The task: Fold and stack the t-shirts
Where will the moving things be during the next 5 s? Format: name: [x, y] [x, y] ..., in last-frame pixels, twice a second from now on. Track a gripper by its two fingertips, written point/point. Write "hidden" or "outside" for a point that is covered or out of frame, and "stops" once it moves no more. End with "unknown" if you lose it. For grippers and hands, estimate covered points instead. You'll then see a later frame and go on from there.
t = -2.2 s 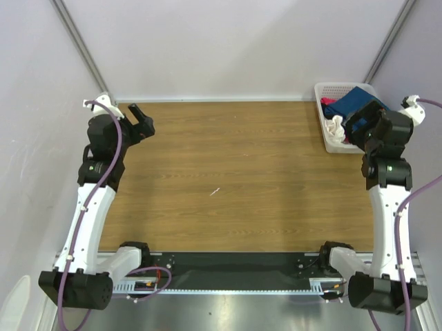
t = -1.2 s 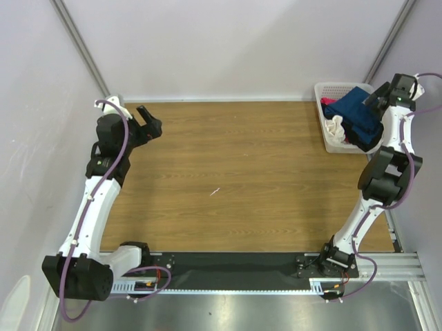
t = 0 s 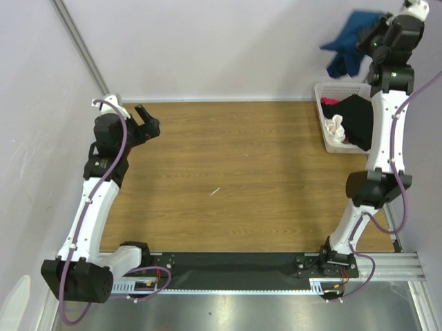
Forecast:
blue Mickey Mouse t-shirt: [352, 41] [288, 48] [243, 73] [244, 77] [242, 82] [227, 109] [211, 137] [204, 132] [177, 104] [204, 145] [233, 174]
robot's left gripper: [134, 129]/[157, 121] [158, 105]/[176, 107] [199, 107]/[214, 112] [216, 104]/[229, 106] [230, 95]/[230, 95] [201, 40]/[201, 40] [217, 69]/[217, 69] [193, 57]/[193, 57] [177, 0]/[177, 0] [255, 137]/[258, 139] [217, 120]/[243, 129]
robot's right gripper: [363, 32]/[363, 32] [277, 38]/[277, 39] [256, 56]/[257, 56] [258, 63]/[258, 63] [260, 60]/[265, 68] [305, 72]/[316, 90] [266, 88]/[282, 95] [270, 94]/[287, 101] [280, 100]/[296, 111] [299, 110]/[315, 123] [291, 125]/[309, 136]

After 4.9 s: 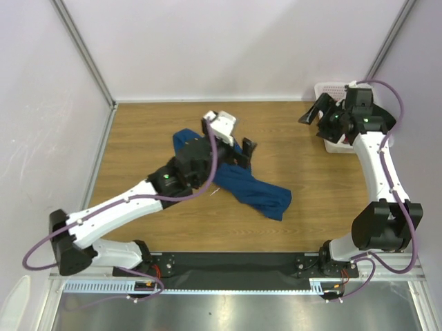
robot's left gripper: [229, 129]/[255, 142] [215, 115]/[238, 118] [219, 128]/[238, 129] [221, 135]/[237, 132] [219, 134]/[231, 131] [222, 133]/[223, 133] [223, 132]/[223, 132] [215, 100]/[228, 98] [228, 123]/[247, 129] [219, 126]/[236, 134] [221, 132]/[237, 139]
robot's right gripper: [299, 121]/[316, 133] [270, 162]/[288, 169] [291, 157]/[309, 167] [294, 157]/[312, 168] [294, 157]/[312, 168] [294, 157]/[312, 168] [294, 158]/[312, 169] [292, 157]/[309, 169] [292, 161]/[309, 172] stops

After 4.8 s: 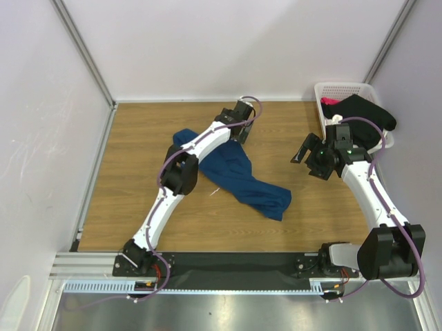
blue Mickey Mouse t-shirt: [233, 174] [233, 174] [231, 172] [210, 125] [193, 130] [198, 154] [190, 172] [188, 172] [187, 172] [192, 167] [216, 162]
robot's left gripper: [220, 131]/[237, 139] [227, 137]/[230, 137] [222, 131]/[222, 131] [202, 51]/[202, 51] [195, 130]/[195, 130] [197, 116]/[197, 116] [152, 125]/[152, 125] [139, 132]/[139, 132] [139, 130]/[139, 130] [131, 119]/[131, 119] [129, 101]/[129, 101]
robot's right gripper: [292, 161]/[310, 172] [292, 161]/[309, 173] [290, 161]/[307, 173] [285, 159]/[302, 170] [283, 158]/[299, 170] [273, 157]/[289, 167] [244, 153]/[260, 157] [232, 168]/[244, 170] [237, 167]/[238, 168] [260, 159]/[260, 159] [316, 167]/[316, 167]

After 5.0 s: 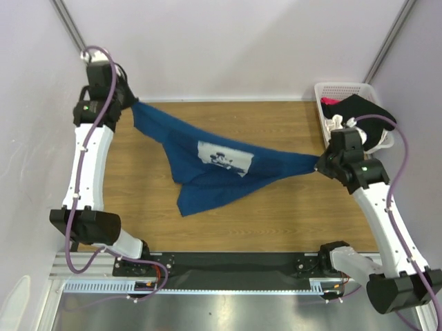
blue Mickey Mouse t-shirt: [218, 162] [205, 136] [194, 141] [258, 187] [263, 188] [264, 189] [264, 189] [264, 189] [264, 189] [262, 186] [253, 180]
robot's left gripper: [128, 96]/[128, 96] [94, 62]/[94, 62] [111, 16]/[111, 16] [262, 113]/[262, 113] [270, 103]/[282, 103] [191, 124]/[211, 118] [160, 197]/[176, 184] [165, 189]/[175, 180] [169, 185]/[173, 182] [167, 169]/[167, 169] [159, 115]/[159, 115]
robot's right gripper: [318, 166]/[318, 166] [324, 137]/[324, 137] [317, 154]/[317, 154] [326, 207]/[326, 207] [321, 202]/[329, 208] [303, 151]/[323, 163] [279, 151]/[295, 160] [278, 150]/[294, 158] [279, 149]/[295, 158] [280, 150]/[297, 159] [279, 145]/[295, 154]

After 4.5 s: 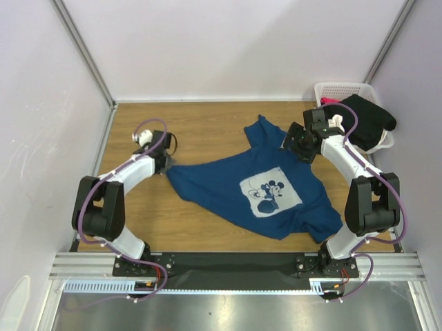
blue Mickey Mouse t-shirt: [262, 185] [252, 180] [242, 174] [238, 172] [238, 172] [239, 173] [242, 180] [245, 184] stops
robot's left gripper: [165, 166]/[165, 166] [160, 115]/[160, 115] [148, 134]/[167, 126] [165, 176]/[179, 167] [173, 170]/[185, 163] [184, 169]/[184, 169] [177, 175]/[177, 175] [160, 176]/[174, 170] [156, 144]/[171, 138] [158, 143]/[174, 137] [159, 147]/[175, 141]
robot's right gripper: [280, 150]/[297, 159] [279, 145]/[294, 154] [277, 156]/[291, 163] [277, 161]/[289, 168] [278, 168]/[289, 175] [280, 164]/[280, 164] [291, 174]/[291, 174] [300, 171]/[315, 180] [295, 148]/[309, 153] [288, 136]/[301, 137] [282, 138]/[291, 138]

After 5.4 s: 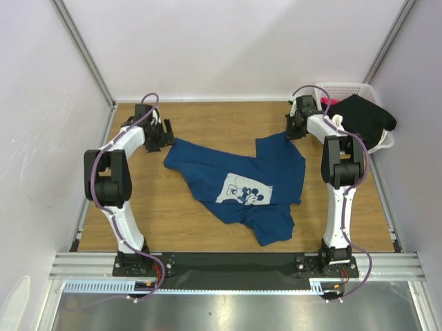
blue Mickey Mouse t-shirt: [246, 186] [244, 183] [244, 183] [244, 183] [244, 183] [244, 183] [244, 183] [244, 183] [244, 183] [245, 167] [246, 136]
robot's left gripper: [160, 150]/[176, 145] [164, 148]/[180, 144] [164, 149]/[179, 144] [164, 149]/[179, 145] [163, 149]/[179, 145] [164, 149]/[179, 145] [166, 150]/[181, 147] [170, 141]/[184, 138] [170, 140]/[183, 137] [174, 141]/[179, 140] [177, 115]/[177, 115]
robot's right gripper: [287, 139]/[287, 139] [269, 124]/[278, 123] [293, 140]/[307, 143] [291, 146]/[302, 148] [278, 136]/[289, 136] [285, 136]/[285, 136] [282, 132]/[282, 132] [281, 132]/[281, 132] [282, 133]/[282, 133] [283, 133]/[283, 133] [289, 100]/[289, 100]

